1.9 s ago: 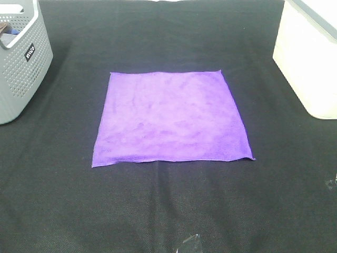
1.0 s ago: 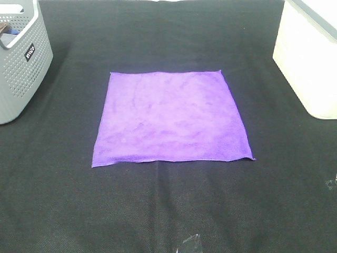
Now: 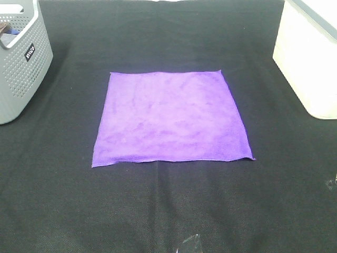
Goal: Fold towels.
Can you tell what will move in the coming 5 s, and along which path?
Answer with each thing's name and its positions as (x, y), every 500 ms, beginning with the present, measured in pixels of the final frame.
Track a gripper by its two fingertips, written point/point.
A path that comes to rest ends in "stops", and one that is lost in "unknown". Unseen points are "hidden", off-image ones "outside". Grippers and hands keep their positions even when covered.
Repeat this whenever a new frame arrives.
left gripper: outside outside outside outside outside outside outside (97, 129)/(64, 146) (119, 142)/(86, 155) (120, 142)/(87, 155) (136, 153)/(114, 162)
right gripper: outside outside outside outside outside (278, 134)/(286, 141) (269, 122)/(292, 138) (259, 121)/(290, 142) (244, 134)/(274, 153) (235, 137)/(263, 151) (215, 140)/(235, 147)

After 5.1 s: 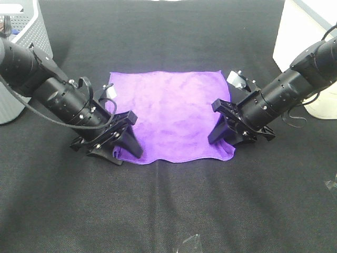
purple towel: (170, 118) (170, 117) (168, 121) (169, 113) (169, 106) (168, 99) (168, 98) (170, 102) stops
left gripper: (140, 155)/(121, 163) (128, 163)/(125, 166) (108, 162)/(106, 164) (119, 128)/(116, 130) (128, 101)/(125, 103) (136, 84)/(133, 86) (136, 84)/(133, 86) (137, 84)/(114, 86) (121, 82)/(90, 81) (117, 99)/(89, 103) (128, 95)/(101, 104)
right gripper: (210, 141)/(227, 146) (220, 149)/(223, 150) (222, 151)/(225, 152) (217, 120)/(220, 121) (213, 95)/(216, 97) (212, 81)/(215, 83) (213, 79)/(216, 80) (216, 81)/(243, 83) (230, 72)/(263, 74) (233, 77)/(266, 80) (232, 77)/(265, 80)

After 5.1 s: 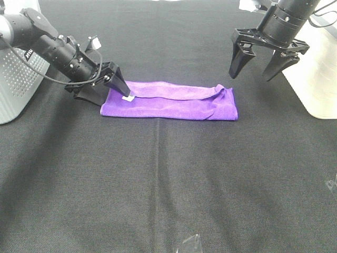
purple towel: (170, 102) (171, 102) (177, 102) (151, 102) (166, 106) (176, 106) (178, 105) stops
left gripper: (129, 95)/(102, 104) (138, 97)/(111, 103) (132, 109)/(128, 110) (102, 90)/(99, 91) (147, 94)/(143, 95) (193, 91)/(188, 93) (227, 82)/(215, 78) (210, 67)/(186, 62) (194, 71)/(165, 71) (200, 86)/(173, 90) (202, 90)/(174, 96)
right gripper: (232, 77)/(265, 80) (230, 76)/(264, 80) (234, 63)/(270, 68) (260, 74)/(302, 78) (277, 68)/(322, 73) (287, 51)/(309, 55) (299, 50)/(302, 53) (303, 56)/(306, 59) (301, 55)/(304, 58) (299, 54)/(302, 57) (298, 54)/(301, 57)

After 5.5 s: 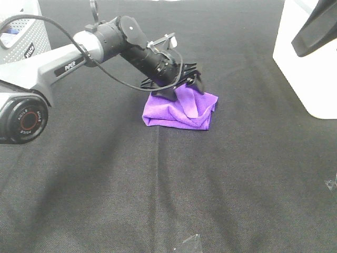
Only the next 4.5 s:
left gripper: (203, 94)/(175, 101) (218, 74)/(188, 84) (184, 53)/(151, 56) (156, 36)/(122, 33) outside outside outside outside outside outside

